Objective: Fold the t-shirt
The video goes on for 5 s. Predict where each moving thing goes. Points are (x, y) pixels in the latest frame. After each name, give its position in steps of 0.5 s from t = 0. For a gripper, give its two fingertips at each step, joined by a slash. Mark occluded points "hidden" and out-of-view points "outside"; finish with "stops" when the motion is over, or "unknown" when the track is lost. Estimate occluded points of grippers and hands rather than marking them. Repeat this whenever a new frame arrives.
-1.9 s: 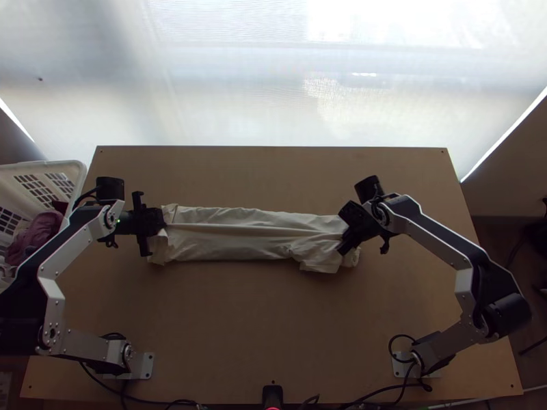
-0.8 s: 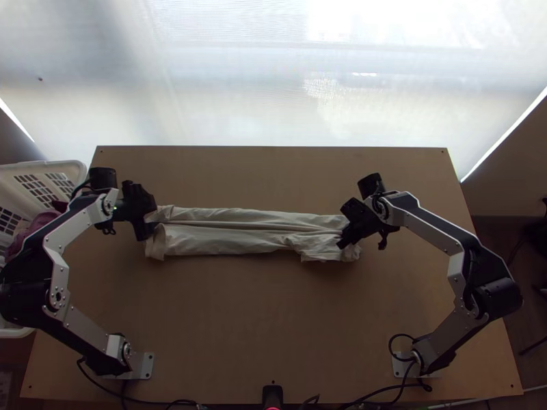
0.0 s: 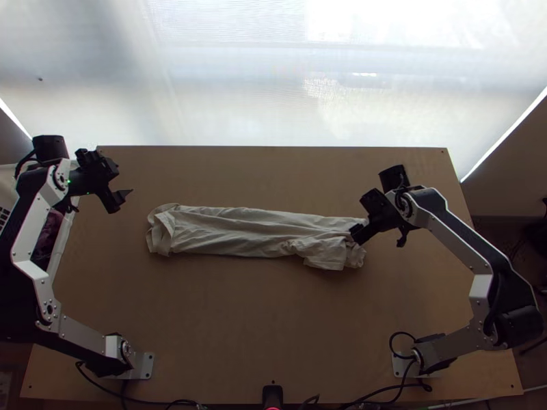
robot's left gripper: (118, 167)/(132, 193) (124, 202)/(139, 221) (143, 232)/(155, 240) (146, 228)/(160, 237) (139, 226)/(154, 239) (139, 216)/(152, 231) (150, 215)/(154, 222) (136, 216)/(136, 216) (126, 226)/(126, 226) (116, 231)/(116, 231) (108, 236)/(108, 236)
robot's right gripper: (349, 237)/(370, 222) (346, 228)/(370, 209) (320, 239)/(337, 212) (310, 246)/(325, 220) (299, 254)/(312, 228) (285, 249)/(295, 229) (273, 237)/(278, 227) (236, 235)/(236, 235) (208, 236)/(208, 236) (193, 246)/(193, 246) (194, 262)/(194, 262)

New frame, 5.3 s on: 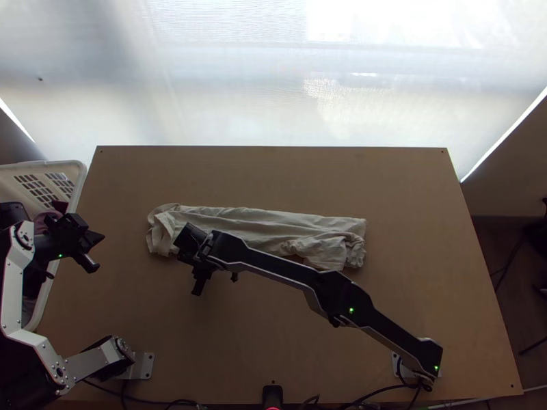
off-white t-shirt: (256, 234) (256, 234) (256, 234) (257, 236) (258, 245) (262, 257) stops
robot's left gripper: (105, 238)/(105, 238) (104, 240)/(104, 240) (102, 244)/(102, 244) (102, 245)/(102, 245) (102, 244)/(102, 244) (103, 244)/(103, 244) (128, 247)/(140, 270) (163, 255)/(169, 287) (173, 270)/(172, 300) (172, 267)/(166, 296) (182, 267)/(172, 293)
robot's right gripper: (200, 270)/(200, 270) (190, 240)/(190, 240) (196, 223)/(196, 223) (204, 237)/(204, 237) (201, 261)/(201, 261) (219, 287)/(219, 287) (216, 303)/(221, 285) (210, 312)/(219, 283) (207, 329)/(214, 298) (206, 329)/(213, 298) (205, 322)/(213, 292)

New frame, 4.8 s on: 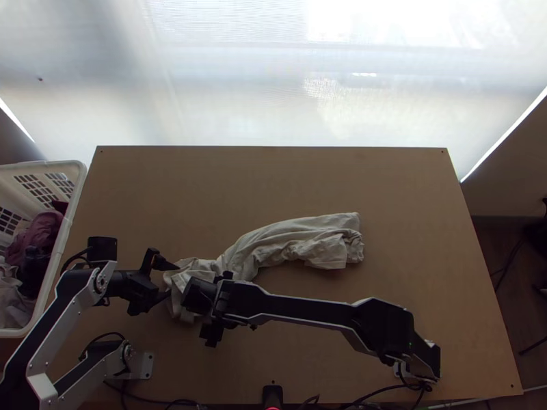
off-white t-shirt: (264, 259) (264, 259) (265, 257) (265, 257) (266, 258) (270, 258) (281, 257) (292, 257) (304, 255) (312, 249) (315, 245)
robot's left gripper: (179, 269)/(170, 296) (184, 268)/(174, 293) (182, 273)/(181, 274) (174, 268)/(174, 268) (170, 270)/(170, 270) (212, 244)/(212, 244) (257, 221)/(257, 221) (302, 221)/(302, 221) (318, 211)/(318, 211) (323, 192)/(320, 215) (305, 139)/(309, 171)
robot's right gripper: (204, 325)/(212, 296) (206, 318)/(213, 289) (208, 296)/(210, 292) (188, 300)/(189, 298) (185, 298)/(186, 297) (231, 270)/(232, 268) (271, 254)/(272, 253) (304, 254)/(305, 253) (322, 247)/(323, 246) (334, 239)/(335, 238) (337, 236)/(346, 230)

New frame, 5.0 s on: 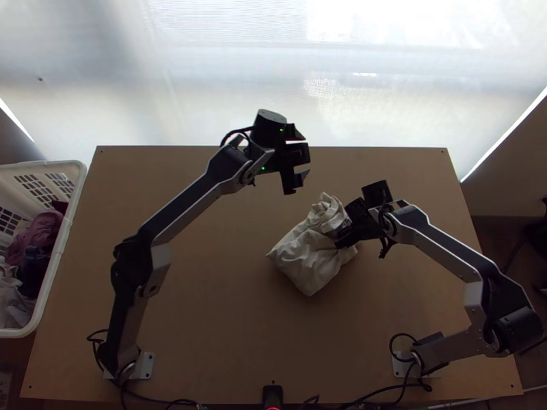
robot's left gripper: (305, 139)/(309, 171) (299, 185)/(308, 217) (304, 247)/(304, 247) (313, 283)/(313, 283) (310, 285)/(310, 285) (303, 279)/(303, 279) (300, 282)/(300, 282) (299, 282)/(299, 282) (292, 246)/(300, 266) (263, 204)/(277, 228) (226, 197)/(243, 219)
robot's right gripper: (337, 236)/(346, 230) (346, 218)/(366, 208) (345, 223)/(345, 222) (316, 229)/(316, 229) (311, 244)/(311, 244) (317, 235)/(317, 235) (337, 219)/(337, 219) (363, 206)/(363, 206) (356, 210)/(365, 209) (325, 248)/(327, 246) (299, 277)/(299, 277)

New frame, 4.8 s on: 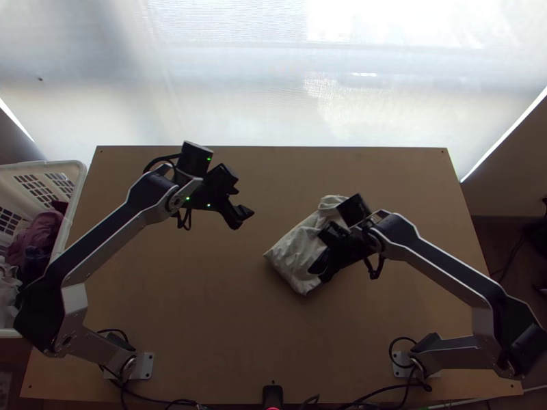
off-white t-shirt: (315, 243) (315, 243) (315, 243) (315, 243) (321, 240) (337, 231) (361, 217) (385, 199) (403, 184) (411, 186) (415, 187)
robot's left gripper: (238, 194)/(254, 216) (216, 200)/(234, 222) (211, 203)/(230, 224) (210, 206)/(228, 228) (204, 204)/(222, 225) (200, 202)/(219, 223) (197, 201)/(216, 221) (193, 199)/(213, 220) (185, 199)/(206, 219) (182, 199)/(203, 220) (171, 193)/(194, 212)
robot's right gripper: (308, 272)/(308, 272) (295, 264)/(295, 264) (293, 259)/(293, 259) (290, 262)/(290, 262) (298, 260)/(298, 260) (318, 249)/(318, 249) (343, 232)/(343, 232) (364, 206)/(364, 206) (379, 193)/(379, 193) (380, 196)/(388, 196) (374, 174)/(393, 170)

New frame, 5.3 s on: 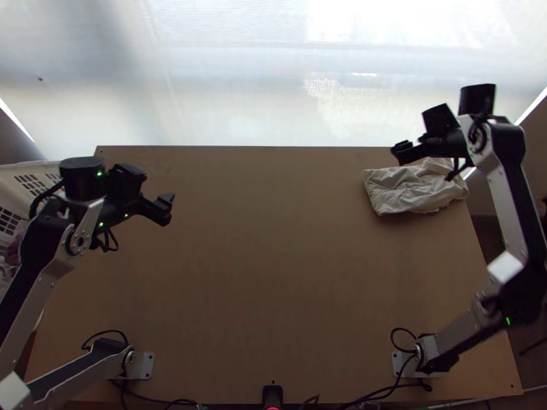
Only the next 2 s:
robot's left gripper: (144, 178)/(175, 196) (105, 212)/(144, 223) (120, 239)/(156, 251) (134, 249)/(166, 262) (132, 250)/(164, 263)
robot's right gripper: (389, 149)/(419, 138) (417, 176)/(463, 169) (412, 223)/(454, 221) (398, 248)/(435, 243) (373, 266)/(404, 249)

